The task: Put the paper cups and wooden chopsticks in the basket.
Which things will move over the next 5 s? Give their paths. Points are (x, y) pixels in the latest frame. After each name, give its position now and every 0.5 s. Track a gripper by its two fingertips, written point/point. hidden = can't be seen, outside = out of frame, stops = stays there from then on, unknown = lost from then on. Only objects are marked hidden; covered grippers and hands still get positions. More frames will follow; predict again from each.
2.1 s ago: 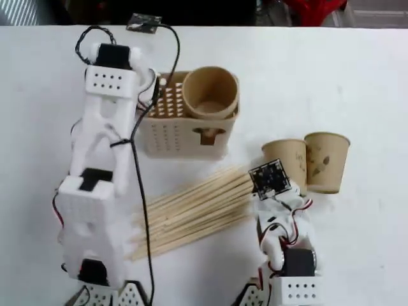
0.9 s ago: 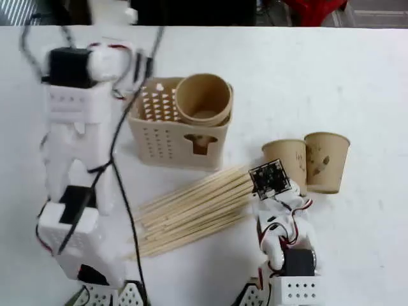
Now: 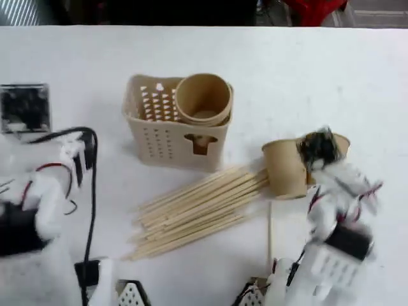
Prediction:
brown paper cup: (326, 162) (326, 162) (329, 164) (333, 168) (354, 180) (351, 179) (349, 178) (347, 177) (349, 181) (374, 168) (355, 108)
left gripper: (62, 163)/(51, 161) (84, 166)/(76, 165) (93, 167)/(85, 167) stops
right gripper: (314, 173)/(324, 175) (324, 145)/(339, 147) (332, 137)/(347, 140) (339, 144)/(351, 148) outside outside outside (361, 158)/(378, 161) (363, 164)/(374, 164) (386, 164)/(392, 161) (359, 122)/(364, 118)

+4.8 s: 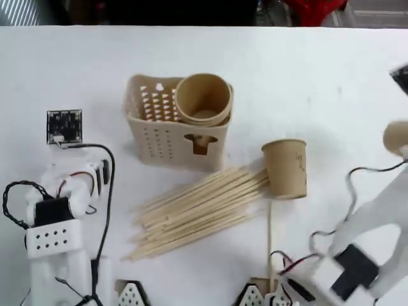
stack of brown paper cups: (203, 110) (203, 110) (203, 110) (203, 110) (203, 110) (203, 110) (203, 110) (203, 110) (203, 120) (203, 108) (203, 111)
brown paper cup: (405, 139) (280, 62) (251, 69) (230, 82) (225, 84) (220, 78) hidden hidden (204, 117) (203, 102) (203, 105)
right gripper: (405, 150)/(407, 147) (290, 80)/(300, 74) (262, 78)/(270, 71) (243, 88)/(250, 82) (237, 91)/(244, 84) (226, 89)/(235, 83) (212, 91)/(221, 84) (198, 92)/(208, 86) (217, 106)/(226, 101) (235, 93)/(253, 91) (303, 104)/(324, 104)

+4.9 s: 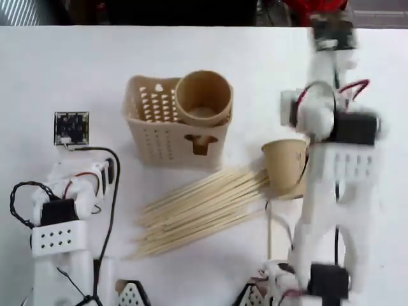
brown paper cup: (286, 168) (286, 168) (287, 169) (296, 170) hidden (393, 73) (393, 73) (393, 73) (393, 73) (393, 73) (383, 72)
left gripper: (99, 166)/(90, 166) (99, 166)/(90, 166) (99, 166)/(90, 166) (99, 166)/(90, 166) (99, 166)/(90, 166) (99, 166)/(90, 166) (103, 166)/(91, 167) (110, 167)/(93, 170) (115, 171)/(97, 176) (116, 166)/(98, 178) (116, 166)/(98, 178)
right gripper: (304, 98)/(324, 97) (299, 131)/(320, 132) (301, 147)/(314, 149) (312, 152)/(320, 153) (356, 102)/(364, 104) (376, 90)/(388, 93) (362, 116)/(379, 119) (301, 183)/(314, 181) (287, 195)/(298, 192) (280, 201)/(290, 197) (280, 201)/(290, 197)

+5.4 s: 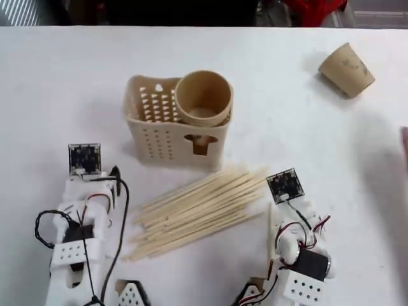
brown paper cup: (347, 71) (278, 152) (210, 233) (195, 267) (190, 278) (191, 274) (191, 273) (191, 273) (191, 273) (182, 271) (167, 258)
left gripper: (116, 166)/(98, 178) (116, 166)/(98, 178) (116, 166)/(98, 178) (119, 166)/(100, 178) (124, 168)/(106, 177) (132, 171)/(116, 174) (135, 172)/(119, 173) stops
right gripper: (280, 201)/(290, 197) (280, 201)/(290, 197) (280, 201)/(290, 197) (272, 201)/(282, 197) (258, 202)/(267, 196) (240, 203)/(247, 195) (215, 225)/(216, 212) (211, 254)/(206, 238) (207, 277)/(198, 259) (200, 264)/(197, 248) (190, 242)/(189, 234)

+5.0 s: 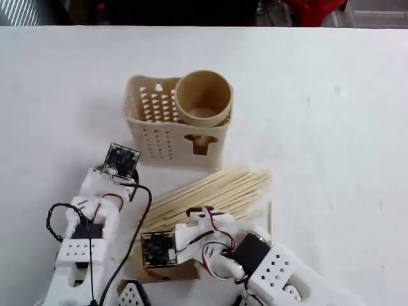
stack of brown paper cups: (203, 111) (203, 111) (203, 111) (203, 111) (203, 111) (203, 101) (203, 110) (203, 110) (203, 110) stops
brown paper cup: (203, 105) (203, 105) (203, 105) (203, 105) (203, 105) (204, 95) (203, 105) stops
brown paper cup: (167, 258) (190, 238) (213, 218) (198, 167) (194, 66) (207, 77) (207, 80) (208, 88) (208, 91) (206, 84) (206, 98)
right gripper: (190, 242)/(189, 234) (210, 229)/(212, 222) (229, 216)/(235, 209) (221, 169)/(229, 161) (219, 67)/(228, 62) (231, 73)/(239, 69) (229, 75)/(238, 71) (228, 83)/(237, 79) (227, 86)/(235, 82) (224, 76)/(233, 73) (220, 94)/(229, 90)

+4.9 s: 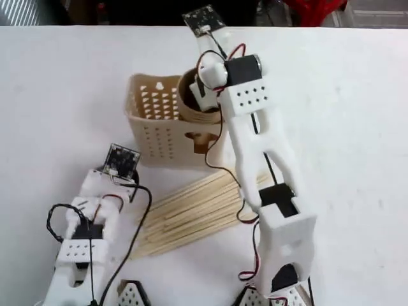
beige plastic basket: (179, 121) (185, 115) (191, 108) (196, 103) stops
stack of brown paper cups: (203, 108) (210, 104) (216, 99) (221, 95) (222, 91) stops
brown paper cup: (204, 103) (210, 99) (217, 95) (222, 90) (222, 87) stops
brown paper cup: (205, 99) (211, 95) (218, 91) (223, 87) (223, 82) (223, 79) stops
bundle of wooden chopsticks: (201, 200) (201, 200) (201, 200) (201, 200) (201, 200) (201, 200) (201, 200) (201, 200) (201, 199) (199, 193) (196, 183)
left gripper: (135, 170)/(119, 173) (135, 171)/(119, 174) (136, 172)/(119, 174) (135, 172)/(119, 174) (130, 172)/(116, 172) (130, 175)/(118, 172) (158, 190)/(144, 176) (195, 206)/(182, 181) (201, 206)/(190, 185) (198, 197)/(193, 186) (201, 186)/(196, 176)
right gripper: (219, 94)/(228, 91) (225, 92)/(234, 88) (231, 90)/(240, 86) (238, 89)/(248, 85) (251, 91)/(263, 86) (266, 111)/(280, 106) (288, 183)/(301, 179) (289, 191)/(299, 188) (285, 199)/(296, 195) stops

